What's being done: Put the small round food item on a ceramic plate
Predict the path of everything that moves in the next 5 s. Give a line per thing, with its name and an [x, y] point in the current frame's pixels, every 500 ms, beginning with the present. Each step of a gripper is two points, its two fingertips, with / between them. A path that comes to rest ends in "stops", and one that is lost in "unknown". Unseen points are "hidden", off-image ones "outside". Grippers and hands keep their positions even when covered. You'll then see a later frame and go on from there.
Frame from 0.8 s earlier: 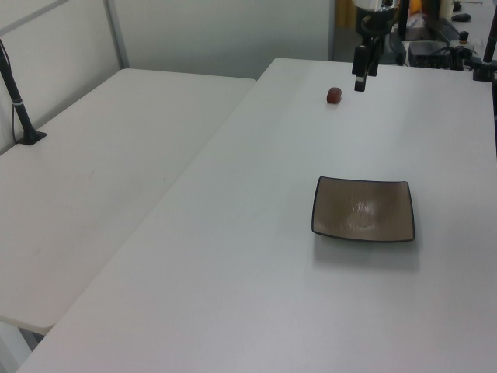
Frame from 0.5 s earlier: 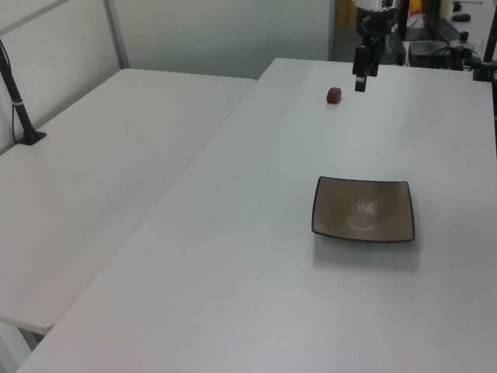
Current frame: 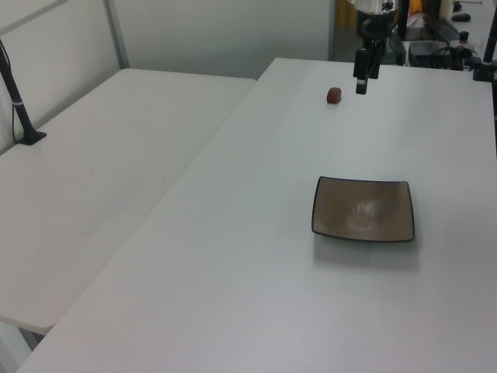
small reddish-brown round food item: [334, 96] [334, 96] [334, 96] [334, 96] [334, 96] [334, 96] [336, 95] [335, 93] [332, 92] [337, 110] [343, 132]
gripper: [373, 81]/[362, 96] [370, 76]/[352, 88] [360, 71]/[330, 72] [358, 71]/[328, 68] [351, 80]/[324, 76] [346, 94]/[321, 91] [345, 101]/[328, 99] [336, 93]/[331, 92] [329, 97]/[325, 98] [338, 106]/[334, 108] [343, 138]/[338, 141]

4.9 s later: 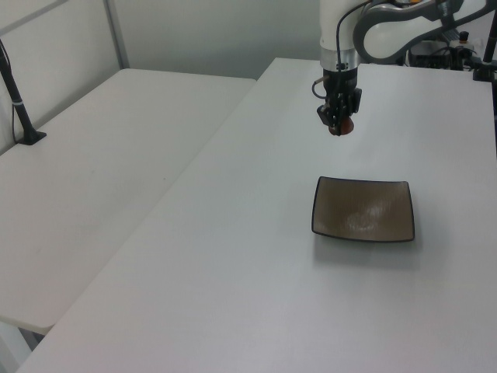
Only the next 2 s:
small reddish-brown round food item: [341, 125] [354, 173] [366, 203] [368, 210] [368, 210]
gripper: [342, 133]/[337, 136] [355, 181]/[351, 185] [367, 185]/[353, 204] [367, 165]/[355, 188] [390, 108]/[383, 130]

